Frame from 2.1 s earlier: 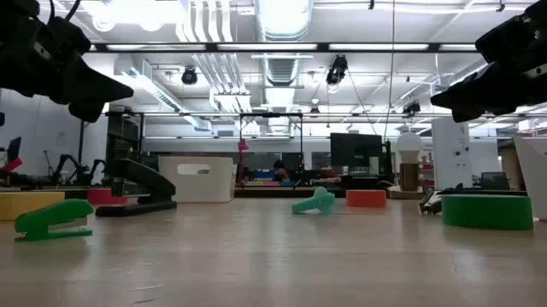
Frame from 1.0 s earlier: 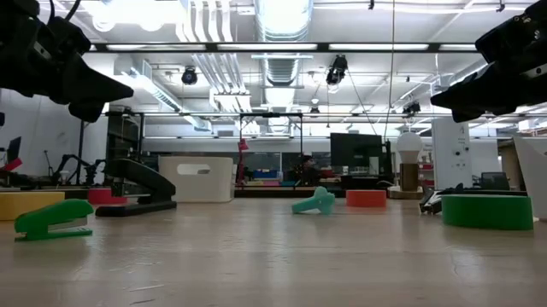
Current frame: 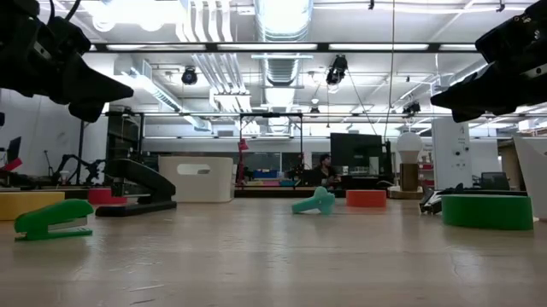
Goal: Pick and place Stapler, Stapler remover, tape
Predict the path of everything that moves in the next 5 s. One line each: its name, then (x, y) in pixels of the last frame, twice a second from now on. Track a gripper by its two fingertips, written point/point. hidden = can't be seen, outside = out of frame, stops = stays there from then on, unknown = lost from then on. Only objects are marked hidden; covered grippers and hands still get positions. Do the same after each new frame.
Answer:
robot's right gripper: (432, 102)/(432, 103) (432, 102)/(432, 102) (432, 102)/(432, 102) (428, 63)/(427, 63) (424, 52)/(424, 52) (424, 53)/(424, 53) (424, 56)/(424, 56) (419, 70)/(419, 70) (414, 89)/(414, 89) (410, 102)/(410, 102) (374, 107)/(378, 114)

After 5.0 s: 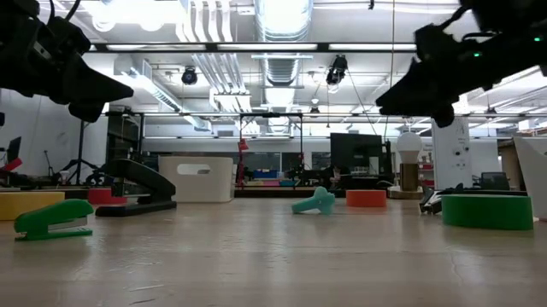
orange tape roll: (366, 199) (366, 199) (366, 199) (366, 199) (362, 195) (358, 191) (355, 187) (358, 155) (401, 99) (470, 47) (537, 46)
robot's right gripper: (374, 107)/(378, 114) (340, 124)/(351, 131) (330, 144)/(342, 149) (346, 175)/(360, 178) (361, 192)/(374, 194) (364, 200)/(371, 200) (356, 187)/(358, 187) (356, 158)/(359, 159) (388, 107)/(390, 110) (468, 64)/(468, 70) outside

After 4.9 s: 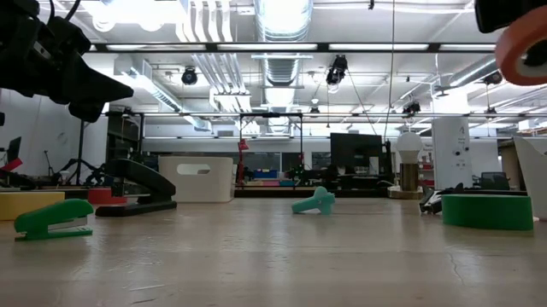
robot's right gripper: (540, 67)/(541, 74) outside outside outside outside outside outside (457, 90)/(451, 96) (455, 149)/(445, 148) (468, 187)/(454, 184) (467, 213)/(452, 208)

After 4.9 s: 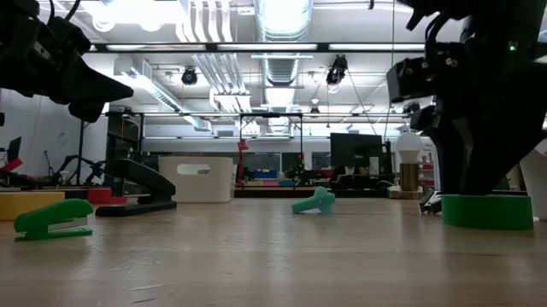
green tape roll: (487, 211) (466, 203) (426, 110) (501, 65) (539, 86) hidden hidden hidden hidden hidden hidden
robot's right gripper: (466, 207)/(451, 202) (445, 197)/(441, 196) (415, 116)/(412, 117) (485, 74)/(483, 76) outside outside outside outside outside outside (488, 71)/(487, 74)

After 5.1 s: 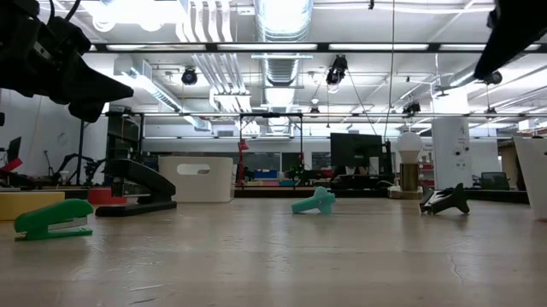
black staple remover: (445, 200) (445, 200) (445, 200) (445, 200) (445, 200) (445, 200) (445, 200) (445, 200) (445, 200) (445, 200) (423, 186)
robot's right gripper: (479, 76)/(477, 79) (439, 87)/(438, 88) (422, 115)/(422, 115) (405, 126)/(405, 125) (411, 149)/(409, 147) (407, 150)/(405, 153) (373, 138)/(371, 143) (422, 166)/(417, 166) (424, 179)/(419, 178) (426, 190)/(420, 189) (431, 196)/(427, 194)

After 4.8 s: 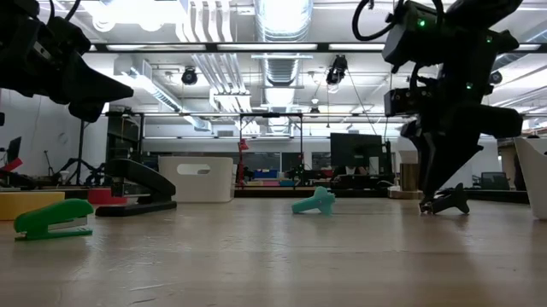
black staple remover: (445, 200) (389, 164) (332, 128) (281, 104) (250, 129) (220, 153) hidden hidden hidden hidden hidden
robot's right gripper: (429, 193)/(424, 191) (430, 195)/(429, 195) (367, 153)/(367, 153) (294, 86)/(294, 86) (248, 108)/(248, 108) (230, 148)/(230, 148) (223, 157)/(223, 157) (224, 157)/(228, 157) (243, 142)/(249, 144) (289, 151)/(290, 153) (313, 163)/(310, 165)

